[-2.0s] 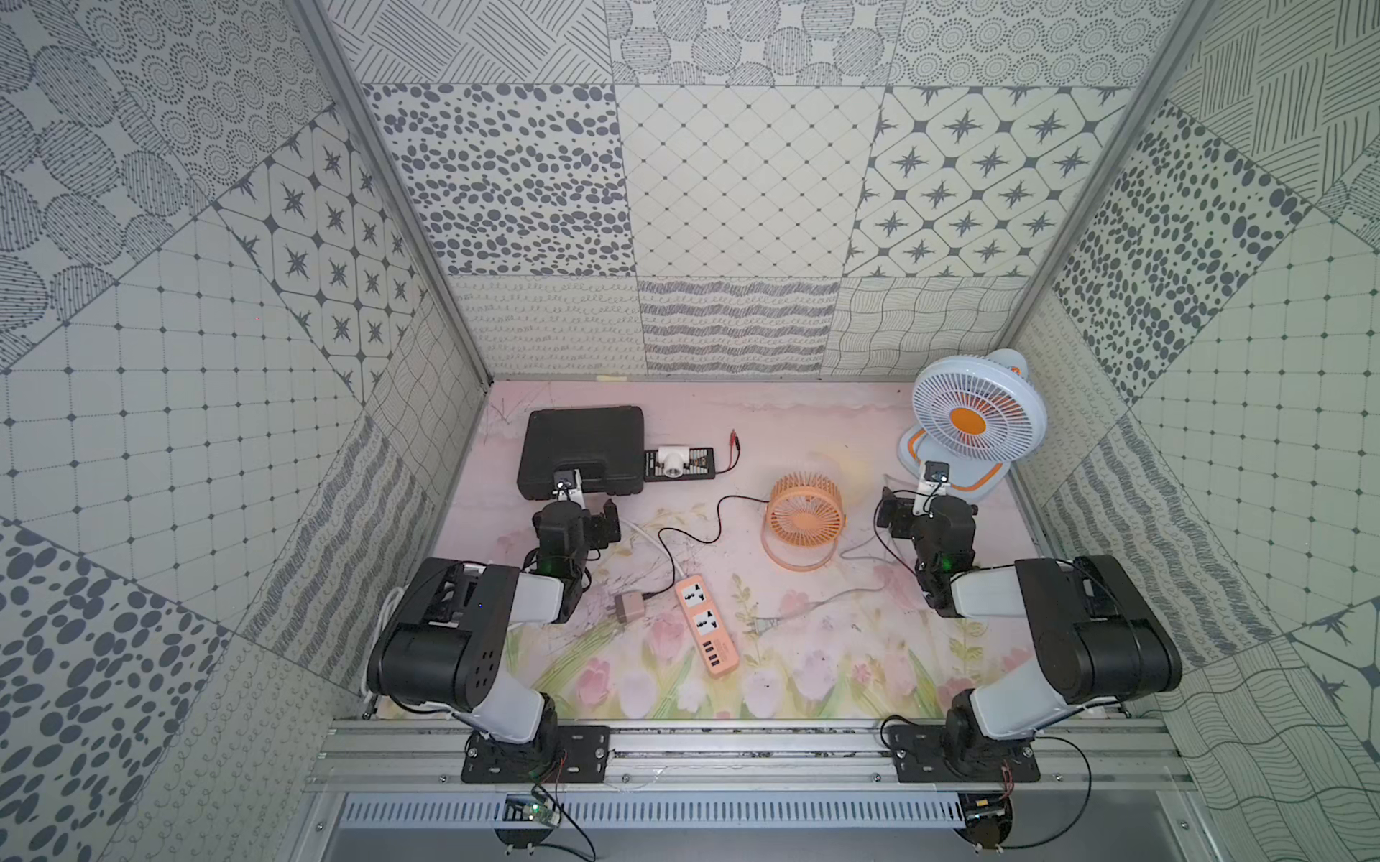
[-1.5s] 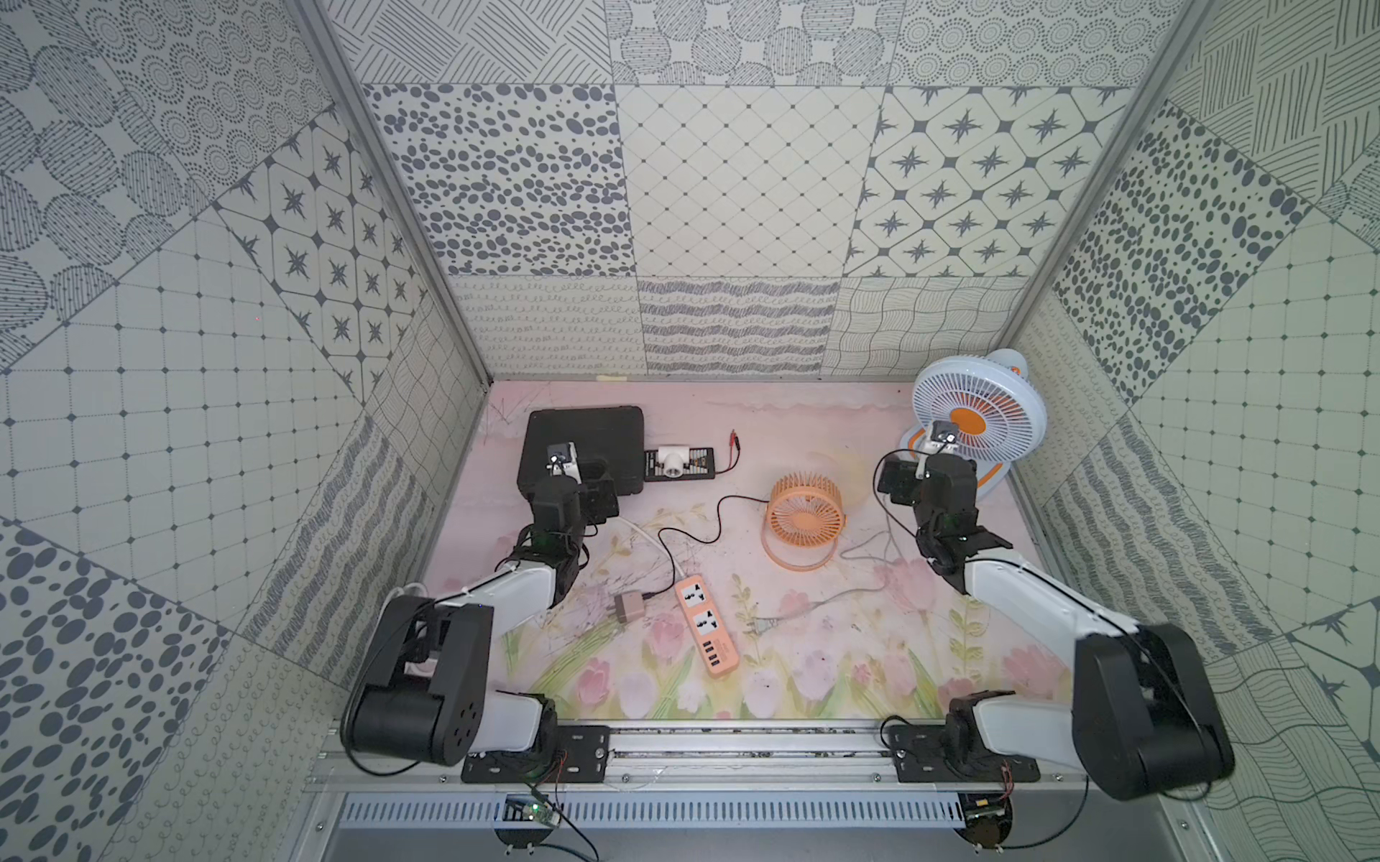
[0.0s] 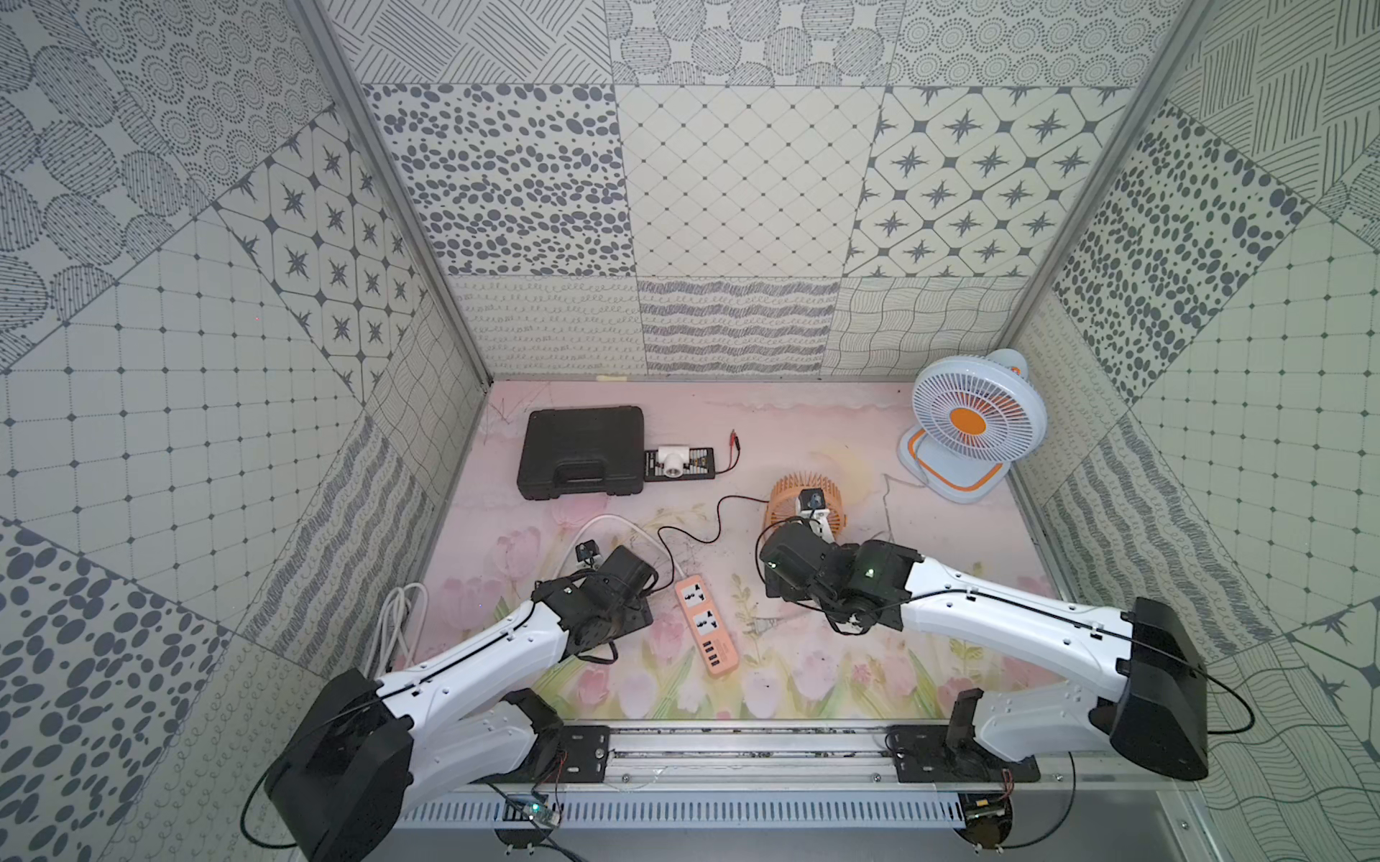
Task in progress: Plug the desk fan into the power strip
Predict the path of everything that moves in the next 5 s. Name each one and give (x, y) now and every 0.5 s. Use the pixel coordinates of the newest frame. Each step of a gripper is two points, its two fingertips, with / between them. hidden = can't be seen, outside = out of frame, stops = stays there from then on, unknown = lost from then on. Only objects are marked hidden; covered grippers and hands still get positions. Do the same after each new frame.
left gripper: (591, 610)/(645, 618) (602, 603)/(655, 610) (608, 599)/(660, 603) (609, 604)/(662, 609) (610, 608)/(664, 614) (610, 612)/(666, 618) (611, 601)/(665, 602) (610, 595)/(664, 590) (608, 621)/(658, 616) (619, 614)/(653, 612) (620, 616)/(652, 614)
right gripper: (768, 586)/(822, 590) (763, 593)/(817, 595) (761, 593)/(815, 595) (760, 593)/(813, 596) (760, 594)/(812, 598) (759, 595)/(811, 599) (760, 597)/(811, 601) (761, 599)/(811, 603) (757, 601)/(806, 606) stops

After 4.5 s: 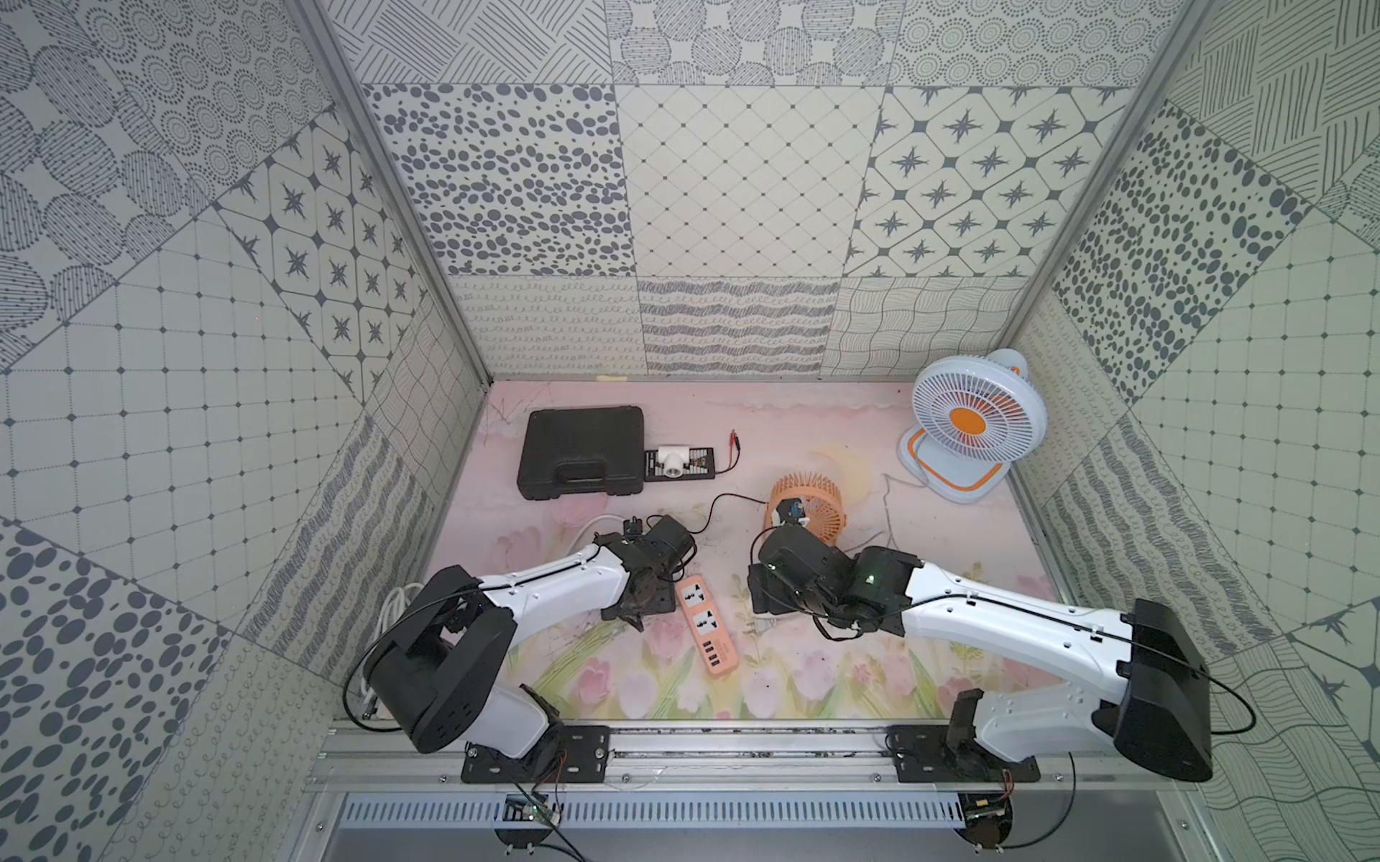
pinkish plug adapter with black cable: hidden hidden hidden hidden hidden hidden (694, 580) (703, 580) (709, 578) (733, 565) (746, 571)
left gripper: (619, 614)/(653, 612) (620, 616)/(652, 614) (622, 617)/(652, 615) (623, 618)/(651, 616) (633, 609)/(657, 611) (678, 568)/(683, 589) (709, 567)/(700, 593) (718, 569)/(708, 594) (725, 569)/(713, 595) (701, 553)/(731, 574) (724, 558)/(763, 595)
right gripper: (753, 603)/(802, 608) (750, 602)/(799, 608) (748, 600)/(796, 608) (746, 599)/(793, 608) (746, 581)/(788, 592) (736, 518)/(757, 537) (696, 556)/(722, 567) (695, 567)/(719, 578) (699, 569)/(720, 578) (723, 548)/(741, 557) (735, 550)/(750, 560)

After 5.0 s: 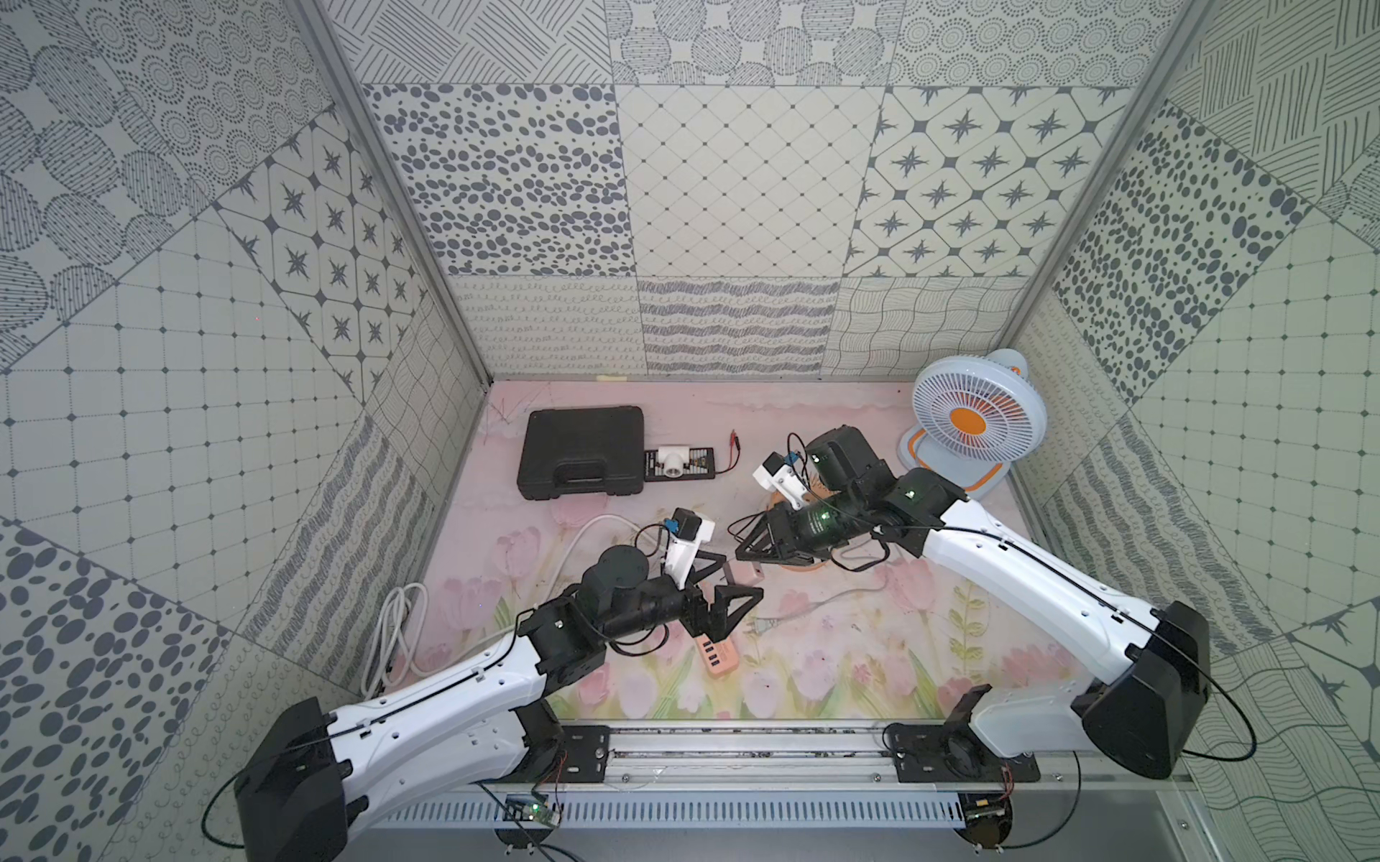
left gripper: (724, 558)/(763, 595) (733, 565)/(770, 599) (729, 569)/(761, 594) (718, 567)/(748, 585) (713, 562)/(742, 578) (712, 559)/(742, 578) (712, 553)/(739, 568) (713, 545)/(734, 553) (681, 567)/(709, 572) (652, 589)/(677, 591) (648, 593)/(672, 595)
right gripper: (735, 550)/(750, 560) (737, 558)/(755, 569) (730, 558)/(758, 575) (732, 543)/(763, 571) (725, 547)/(755, 576) (718, 557)/(746, 579) (742, 551)/(767, 567) (783, 539)/(805, 549) (790, 566)/(811, 575) (760, 572)/(778, 592) (742, 575)/(760, 596)

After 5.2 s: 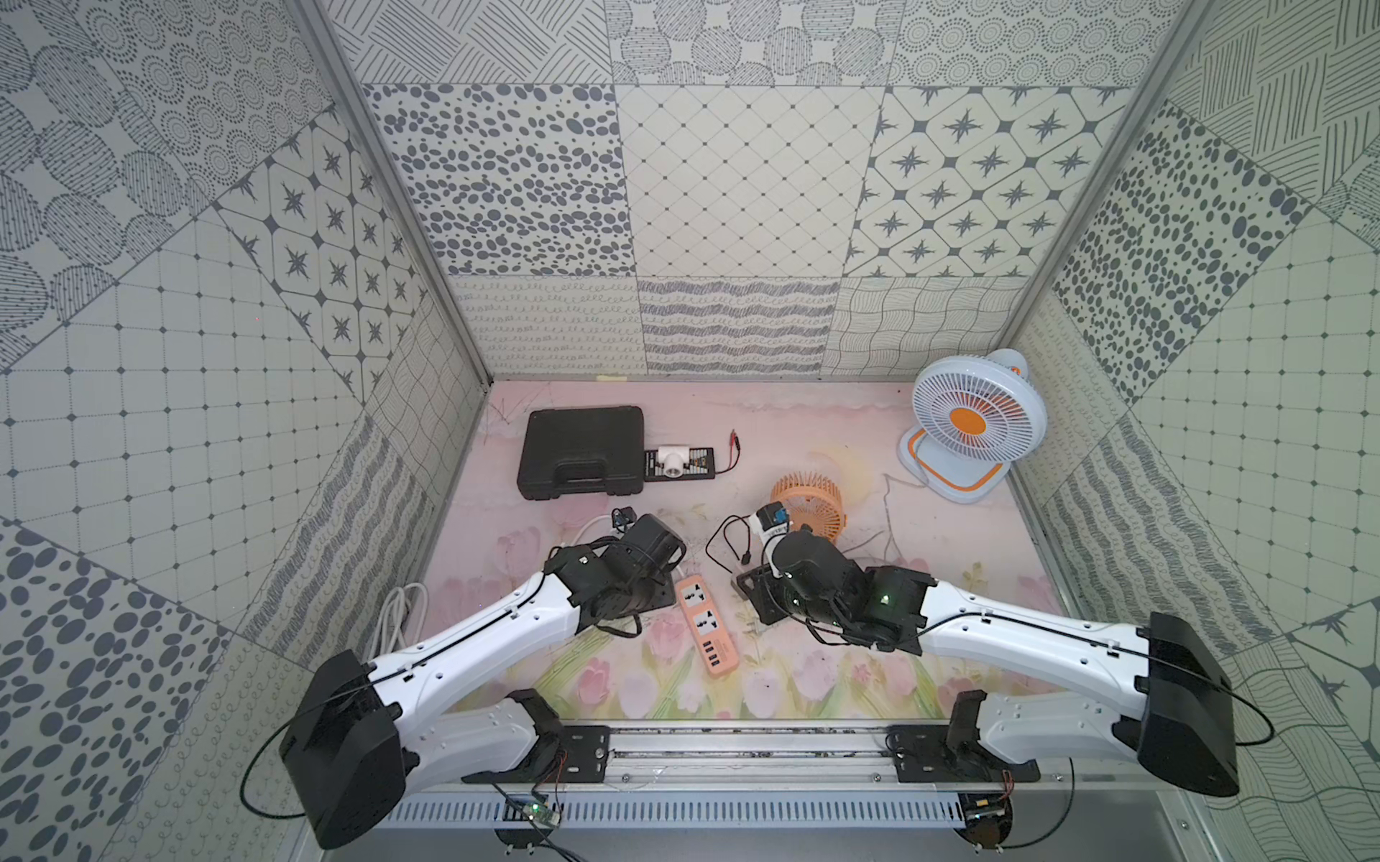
pinkish plug adapter with black cable: (746, 584) (724, 584) (755, 543) (753, 526) (743, 551) (734, 576) (729, 592) (731, 594) (733, 597) (741, 589) (750, 580)
left gripper: (649, 593)/(673, 595) (658, 595)/(671, 606) (684, 586)/(690, 601) (692, 584)/(699, 597) (691, 586)/(696, 599) (689, 587)/(694, 602) (689, 588)/(693, 603) (690, 586)/(695, 601) (692, 584)/(696, 599) (710, 581)/(721, 596) (727, 577)/(746, 592)
right gripper: (737, 578)/(755, 597) (714, 580)/(731, 599) (746, 539)/(761, 558) (744, 519)/(759, 539) (735, 545)/(751, 564) (726, 571)/(742, 588) (721, 587)/(738, 604) (723, 589)/(739, 606) (724, 590)/(740, 608) (731, 582)/(748, 599) (738, 574)/(756, 591)

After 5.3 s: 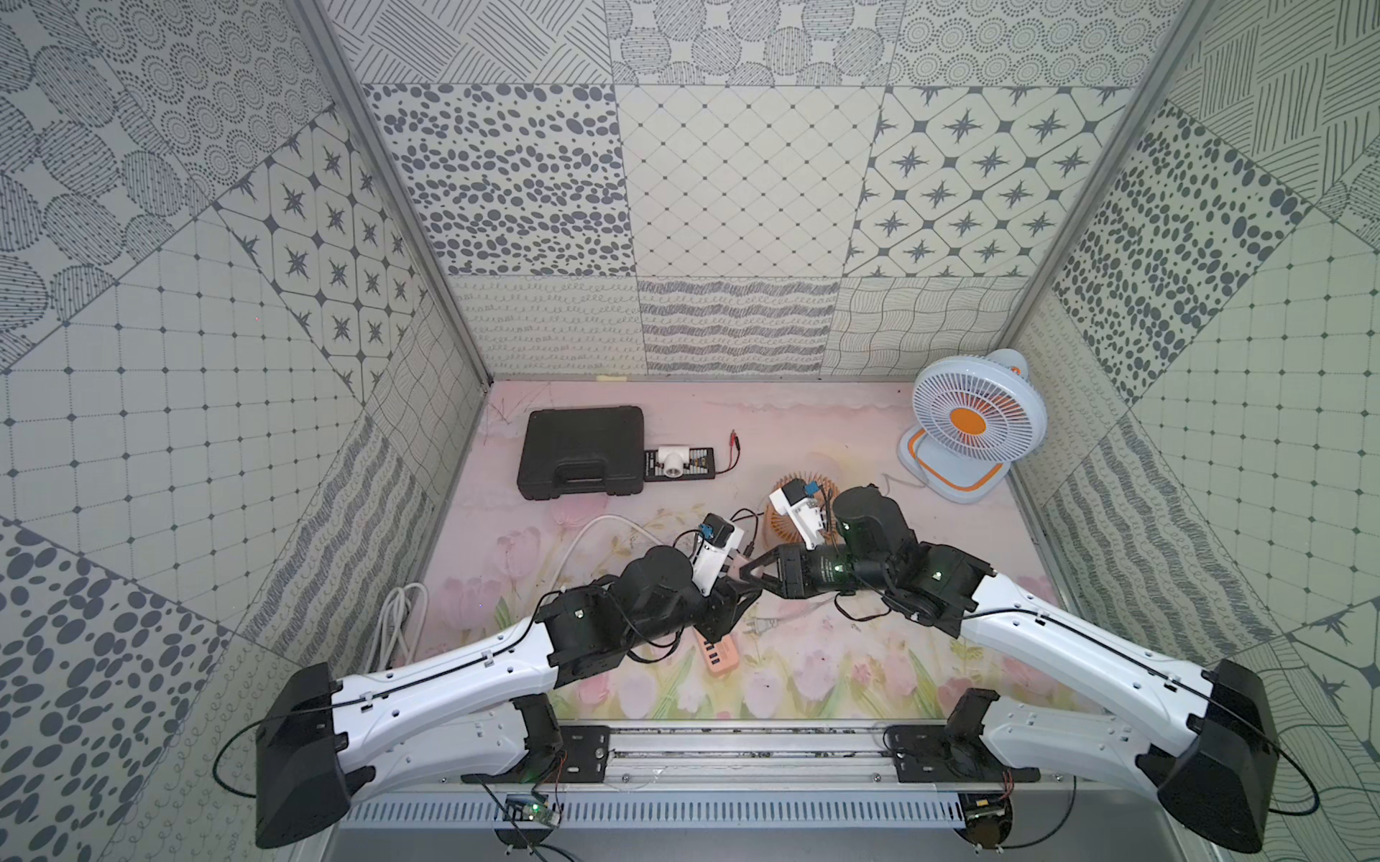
pinkish plug adapter with black cable: (755, 575) (756, 575) (757, 577) (757, 579) (747, 568) (722, 543) (723, 553) (724, 563) (724, 573) (715, 576) (710, 578)
left gripper: (737, 575)/(761, 590) (742, 574)/(767, 595) (745, 575)/(771, 600) (745, 574)/(770, 601) (719, 568)/(740, 592) (655, 565)/(671, 580) (665, 572)/(677, 587) (674, 579)/(684, 594) (684, 586)/(690, 601) stops
right gripper: (742, 569)/(761, 586) (754, 569)/(768, 583) (759, 571)/(770, 584) (756, 570)/(769, 583) (744, 557)/(760, 571) (714, 537)/(729, 556) (714, 547)/(730, 566) (714, 558)/(730, 576) (714, 569)/(731, 586) (704, 571)/(723, 589) (699, 574)/(718, 591)

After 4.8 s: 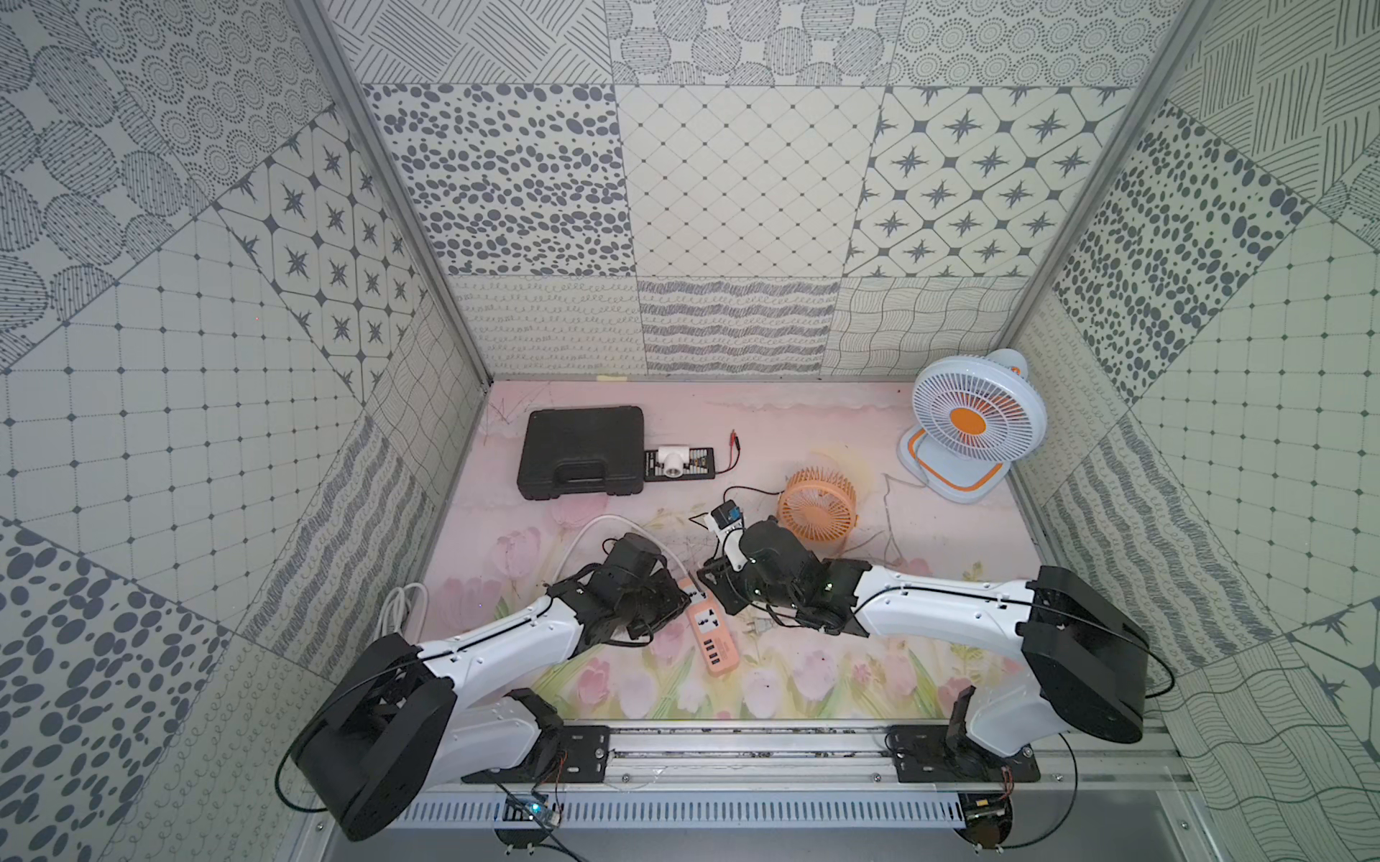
right gripper: (699, 573)/(718, 590) (701, 575)/(718, 593) (700, 577)/(717, 594) (699, 582)/(717, 600) (698, 588)/(718, 605) (696, 593)/(718, 608) (688, 593)/(711, 607) (685, 593)/(709, 606) (688, 593)/(712, 606) (691, 606)/(714, 627) (694, 618)/(716, 649)

